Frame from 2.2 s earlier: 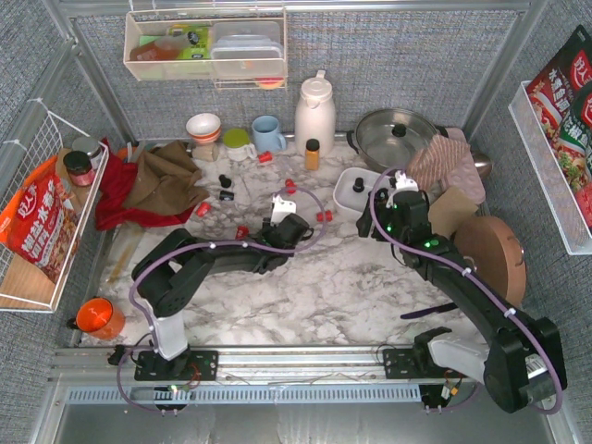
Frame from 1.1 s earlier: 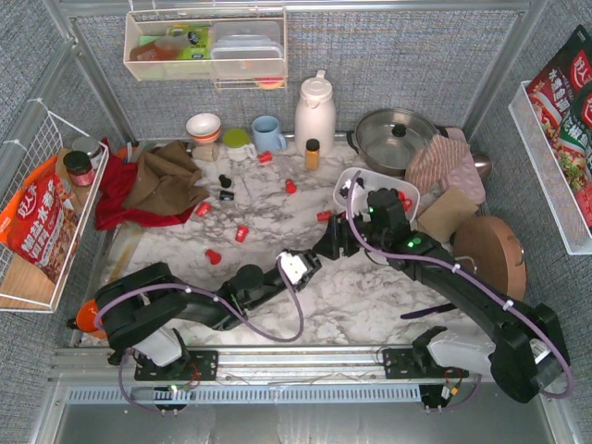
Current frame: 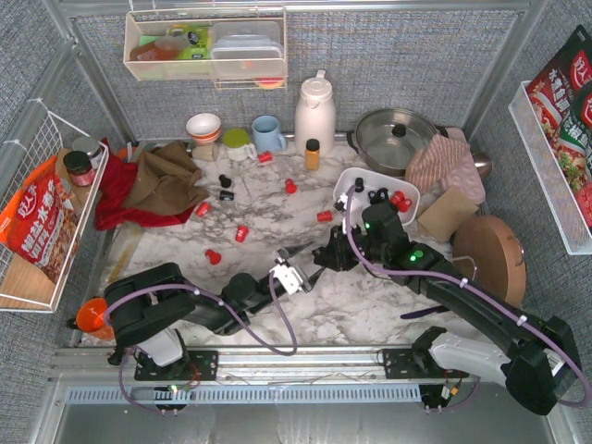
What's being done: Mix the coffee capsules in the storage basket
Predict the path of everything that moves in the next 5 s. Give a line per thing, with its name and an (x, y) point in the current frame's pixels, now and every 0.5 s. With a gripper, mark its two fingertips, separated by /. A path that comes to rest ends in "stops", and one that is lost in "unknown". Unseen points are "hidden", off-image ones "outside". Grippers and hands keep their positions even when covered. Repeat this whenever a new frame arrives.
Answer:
black coffee capsule: (320, 256) hidden hidden (355, 203) (357, 203) (357, 203) (357, 203) hidden hidden hidden (357, 203)
red coffee capsule: (324, 216) (324, 216) (324, 216) hidden hidden hidden hidden (314, 237) (324, 240) (337, 233) hidden
robot's left gripper: (312, 241)/(328, 263) (286, 234)/(314, 252) (292, 218)/(323, 227) (299, 211)/(328, 217) (307, 212)/(335, 215) (310, 214)/(325, 215) (303, 218)/(317, 221) (313, 233)/(324, 243) (321, 234)/(331, 246) (314, 225)/(334, 247) (289, 217)/(317, 229)
robot's right gripper: (317, 259)/(320, 257) (350, 218)/(358, 217) (370, 186)/(392, 190) (372, 210)/(397, 215) (372, 216)/(396, 222) (369, 218)/(393, 223) (364, 218)/(388, 223) (328, 225)/(343, 222) (317, 233)/(329, 228) (323, 232)/(325, 231) (379, 197)/(386, 198)

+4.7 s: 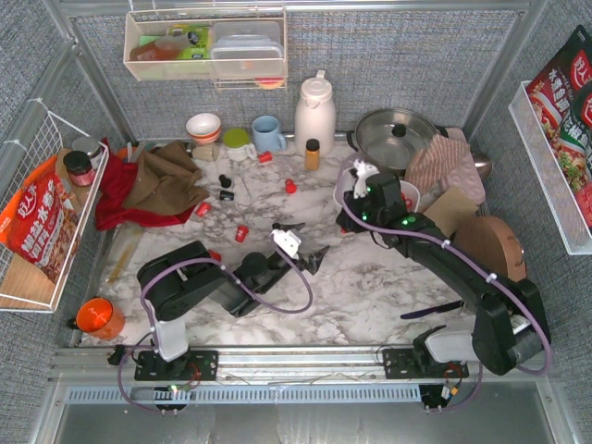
robot's left gripper: (304, 224)/(329, 244) (283, 207)/(314, 212) (237, 231)/(269, 227) (212, 247)/(242, 236) (198, 260)/(221, 244) (206, 261)/(221, 248) (210, 258)/(221, 249) (212, 242)/(227, 232) (203, 256)/(217, 242) (211, 262)/(218, 255) (227, 236)/(236, 230)
robot's right gripper: (339, 218)/(345, 217) (390, 188)/(398, 189) (378, 180)/(404, 184) (359, 223)/(385, 221) (353, 225)/(377, 222) (351, 226)/(375, 222) (351, 226)/(375, 222) (351, 226)/(375, 222) (349, 226)/(372, 222) stops

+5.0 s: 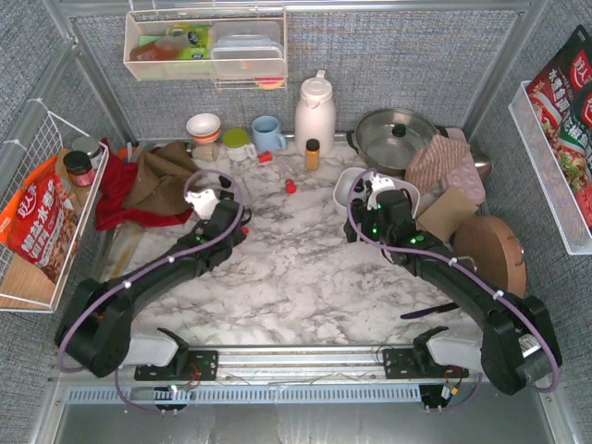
red coffee capsule: hidden (304, 242) hidden (319, 234) hidden hidden hidden (354, 194) (354, 194) hidden hidden
red coffee capsule: (241, 233) (241, 233) (241, 233) (241, 233) (241, 233) hidden hidden hidden hidden hidden (310, 231)
robot's left gripper: (229, 234)/(238, 228) (283, 227)/(292, 233) (313, 233)/(320, 243) (317, 232)/(326, 244) (267, 210)/(301, 218) (235, 214)/(265, 206) (230, 226)/(251, 220) (233, 236)/(246, 234) (246, 235)/(255, 235) (291, 228)/(298, 235) (309, 230)/(316, 238)
robot's right gripper: (345, 226)/(368, 222) (329, 229)/(350, 223) (309, 242)/(322, 234) (313, 240)/(316, 239) (356, 204)/(364, 203) (364, 177)/(375, 177) (354, 183)/(377, 181) (350, 181)/(373, 178) (342, 188)/(364, 186) (312, 224)/(330, 218) (309, 241)/(325, 231)

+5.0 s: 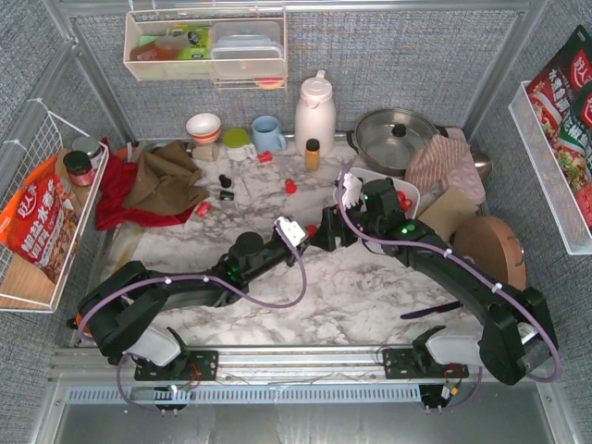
red coffee capsule: (310, 231) hidden hidden (319, 238) (326, 232) hidden (374, 203) (363, 206) stops
robot's left gripper: (309, 230)/(316, 238) (317, 233)/(323, 242) (318, 233)/(324, 242) (302, 219)/(325, 245) (267, 222)/(297, 238) (225, 228)/(258, 226) (205, 224)/(234, 212) (194, 222)/(220, 209) (189, 214)/(212, 210) (192, 209)/(211, 212) (201, 214)/(213, 218)
robot's right gripper: (309, 241)/(325, 231) (311, 239)/(327, 229) (308, 238)/(318, 232) (313, 235)/(321, 231) (336, 213)/(347, 211) (369, 181)/(386, 182) (363, 181)/(388, 182) (359, 176)/(385, 176) (357, 176)/(382, 175) stops

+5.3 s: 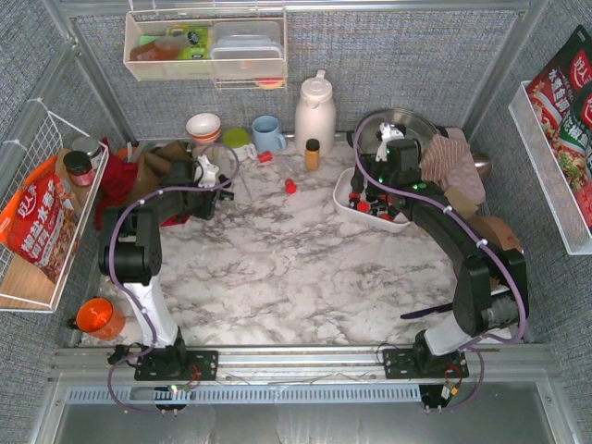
red coffee capsule: hidden (206, 208) (204, 208) (215, 202) (221, 194) hidden hidden (289, 234) hidden hidden hidden
robot's left gripper: (202, 211)/(214, 215) (198, 205)/(215, 206) (202, 202)/(211, 203) (210, 194)/(221, 195) (230, 183)/(241, 184) (264, 200)/(273, 208) (291, 219)/(296, 231) (295, 221)/(300, 234) (296, 219)/(301, 233) (296, 217)/(303, 236) (285, 201)/(304, 232)
robot's right gripper: (353, 179)/(377, 178) (351, 180)/(376, 178) (351, 181)/(376, 179) (348, 182)/(372, 180) (345, 199)/(369, 197) (336, 207)/(359, 204) (293, 212)/(311, 205) (283, 227)/(300, 217) (283, 230)/(299, 221) (285, 228)/(295, 224) (301, 213)/(312, 210)

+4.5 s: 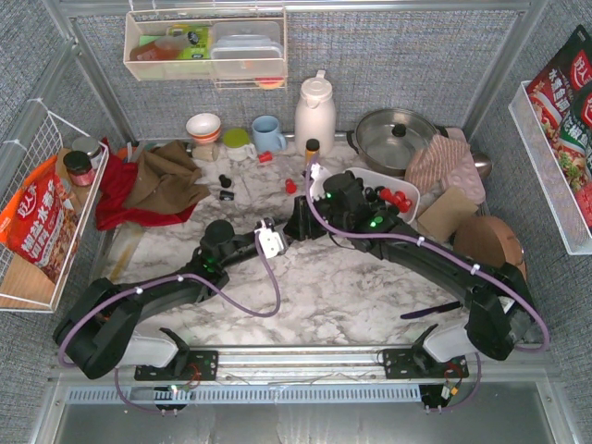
black coffee capsule: (227, 195) (227, 195) (227, 195) hidden hidden hidden hidden (273, 208) (293, 217) (297, 219) (301, 214)
robot's left gripper: (296, 218)/(303, 235) (286, 201)/(304, 232) (260, 175)/(291, 191) (222, 183)/(252, 184) (217, 190)/(242, 189) (220, 198)/(236, 197) (225, 192)/(239, 193) (274, 202)/(284, 215) (297, 213)/(303, 230) (299, 213)/(305, 230) (296, 207)/(306, 231)
robot's right gripper: (285, 228)/(295, 224) (299, 214)/(310, 211) (359, 186)/(371, 185) (360, 184)/(385, 184) (354, 184)/(379, 184) (350, 184)/(374, 184) (343, 182)/(367, 181) (312, 204)/(332, 194) (293, 220)/(307, 210) (290, 222)/(301, 214) (295, 218)/(300, 215)

